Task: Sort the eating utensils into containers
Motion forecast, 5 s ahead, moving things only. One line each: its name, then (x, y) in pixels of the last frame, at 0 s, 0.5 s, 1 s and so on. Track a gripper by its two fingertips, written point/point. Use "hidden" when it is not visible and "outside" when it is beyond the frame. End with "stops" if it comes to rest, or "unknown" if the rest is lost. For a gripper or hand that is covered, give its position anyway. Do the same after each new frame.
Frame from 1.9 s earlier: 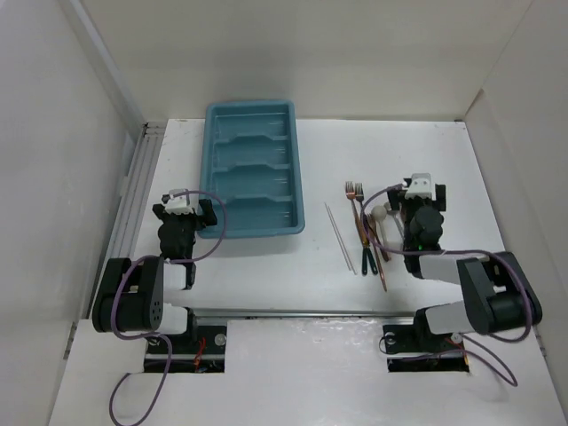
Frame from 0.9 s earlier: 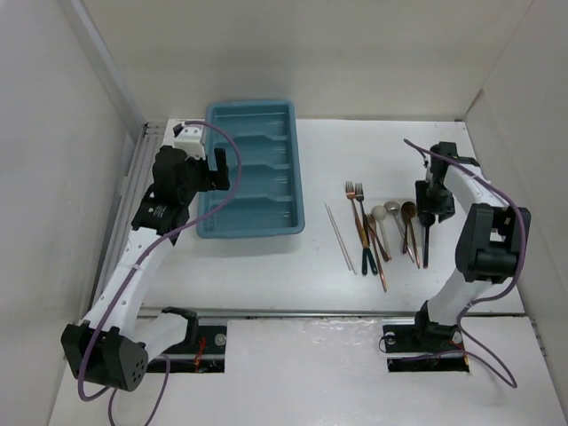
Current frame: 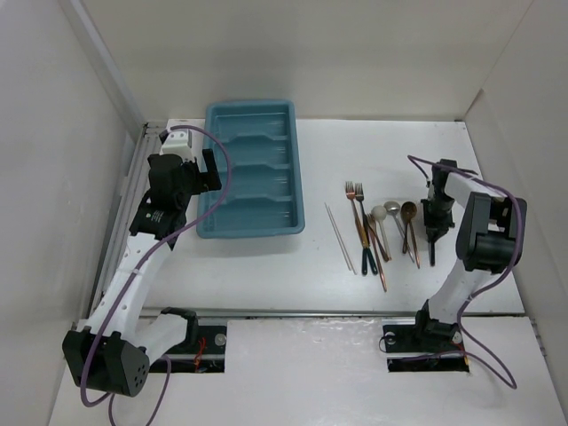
black spoon: (431, 236) hidden hidden hidden (243, 229) stops
robot's left gripper: (180, 172)/(216, 169) (166, 186)/(198, 173) (156, 195)/(185, 176) (156, 195)/(185, 176) (157, 194)/(187, 176) (166, 193)/(196, 181) (188, 202)/(217, 201) (201, 202)/(218, 202) (206, 205)/(214, 204) (205, 207)/(212, 206) (202, 207)/(209, 206)
robot's right gripper: (431, 241)/(433, 241) (273, 163)/(274, 161) (264, 201)/(265, 199) (245, 226)/(246, 219) (258, 197)/(266, 179) (394, 210)/(408, 210) (401, 233)/(407, 233) (405, 231)/(405, 231) (403, 226)/(403, 226) (398, 225)/(406, 224) (417, 229)/(430, 228)

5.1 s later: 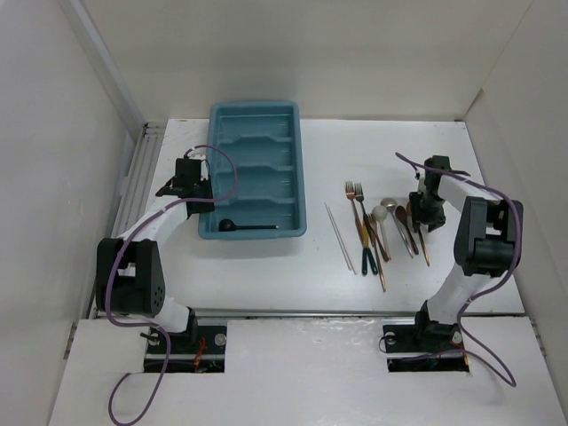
copper spoon: (419, 233) (381, 210) (282, 155) (262, 204) (249, 229) stops
brown wooden spoon: (406, 229) (406, 229) hidden hidden hidden (406, 229) (406, 229) (407, 228) (412, 226) (307, 164) (265, 209)
robot's right gripper: (416, 231)/(428, 231) (424, 227)/(424, 227) (277, 149)/(277, 149) (260, 205)/(260, 204) (279, 198)/(288, 183) (397, 228)/(402, 228) (409, 231)/(414, 231) (411, 234)/(416, 233) (413, 229)/(413, 229) (307, 166)/(307, 166) (258, 217)/(260, 210)

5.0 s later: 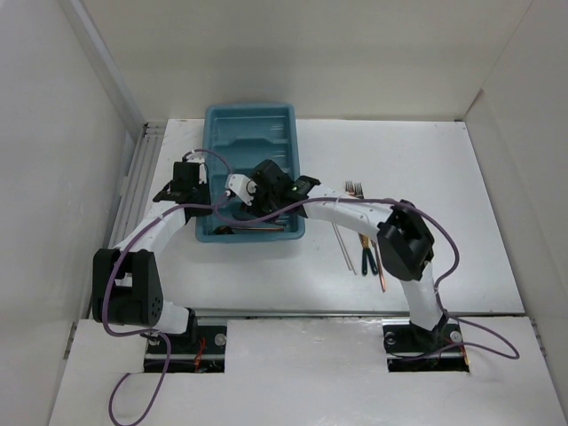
brown wooden spoon: (264, 210) (262, 224) stops
silver spoon: hidden (398, 226) (398, 226) (398, 226) (400, 225) (299, 180) (270, 200) (258, 201) (250, 215) (246, 230) (243, 231)
robot's left gripper: (199, 209)/(206, 209) (199, 209)/(206, 208) (199, 209)/(206, 208) (199, 209)/(206, 209) (198, 209)/(205, 209) (197, 210)/(204, 211) (198, 210)/(205, 210) (198, 209)/(205, 210) (198, 209)/(205, 209) (187, 208)/(210, 212) (189, 207)/(201, 209)
robot's right gripper: (258, 217)/(260, 210) (344, 165)/(359, 157) (396, 228)/(412, 227) (389, 220)/(400, 218) (398, 213)/(398, 213) (296, 163)/(296, 163) (257, 194)/(257, 194) (241, 192)/(241, 192) (240, 212)/(240, 212) (244, 207)/(255, 186) (383, 207)/(392, 206)

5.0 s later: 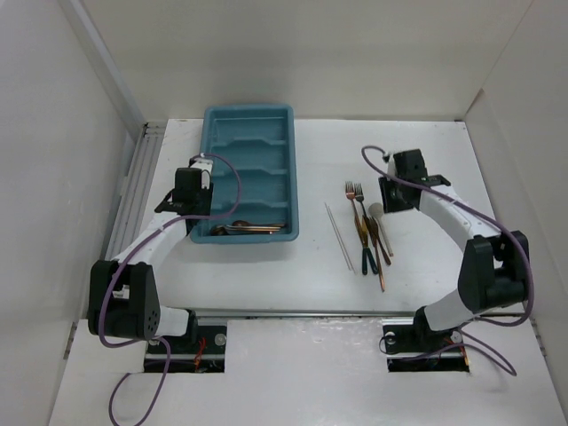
beige spoon: (382, 228) (382, 228) (381, 227) (371, 218) (262, 181) (251, 203) (253, 225) (253, 232) stops
copper fork: (356, 213) (356, 213) (356, 213) (356, 213) (356, 213) (356, 213) (356, 213) (356, 213) (356, 213) (318, 195) (269, 171)
robot's left gripper: (189, 207)/(201, 209) (182, 205)/(206, 208) (182, 204)/(206, 208) (182, 200)/(206, 204) (180, 206)/(205, 205) (173, 210)/(199, 206) stops
robot's right gripper: (383, 208)/(392, 206) (378, 234)/(391, 232) (371, 212)/(384, 210) (378, 207)/(390, 203) (252, 178)/(260, 164) (238, 215)/(242, 202) (250, 193)/(264, 170) (367, 202)/(373, 199) (353, 210)/(358, 208) (351, 208)/(351, 208) (283, 165)/(283, 165)

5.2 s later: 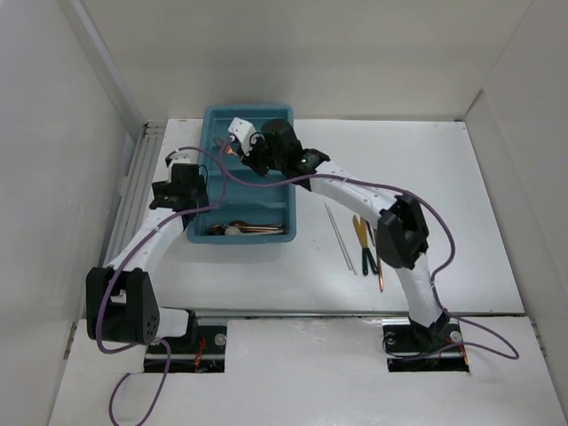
copper fork: (245, 160) (253, 184) (250, 191) (248, 196) stops
black fork: (365, 213) hidden hidden (365, 213) (360, 201) (307, 167) (262, 173) (251, 191) (247, 193) stops
brown wooden fork: hidden hidden hidden (380, 234) (393, 235) hidden hidden (411, 236) (412, 234) (414, 230) (409, 215)
copper knife: (377, 257) (377, 257) (377, 257) (377, 257) (383, 258) (391, 258) stops
robot's right gripper: (243, 161)/(243, 161) (242, 193)/(248, 176) (344, 166)/(357, 161) (358, 204)/(367, 201) (362, 204)/(362, 204) (301, 149)/(301, 149) (243, 164)/(243, 164) (263, 161)/(278, 142) (413, 222)/(424, 223) (410, 232)/(417, 232) (407, 205)/(407, 205)

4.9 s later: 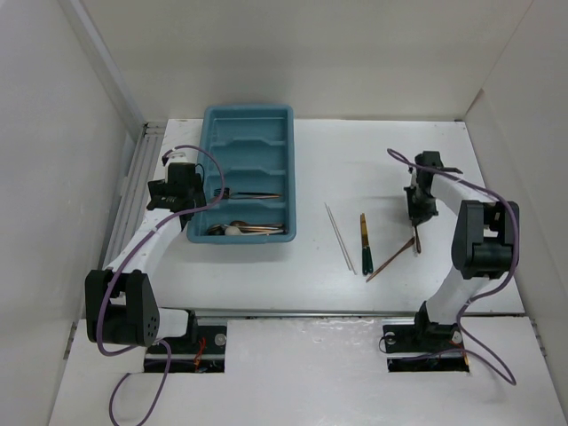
brown wooden fork: (415, 227) (328, 203) (252, 192) (256, 195) stops
silver chopstick: (342, 240) (342, 240) (342, 240) (342, 240) (342, 240) (344, 241) (345, 233) (346, 218) (316, 137) (288, 138) (281, 142)
robot's left gripper: (164, 209)/(192, 204) (164, 209)/(192, 204) (161, 209)/(189, 204) (161, 210)/(189, 204) (161, 210)/(189, 204) (161, 210)/(189, 204) (161, 210)/(189, 204) (172, 193)/(201, 193) (257, 138)/(277, 158) (287, 137)/(295, 154) (290, 139)/(292, 140)
robot's right gripper: (414, 224)/(414, 224) (264, 141)/(264, 141) (240, 187)/(246, 175) (310, 181)/(315, 177) (339, 232)/(342, 230) (342, 238)/(345, 236) (347, 252)/(349, 252) (351, 234)/(351, 234) (317, 152)/(317, 152) (293, 156)/(293, 156) (288, 159)/(288, 159)

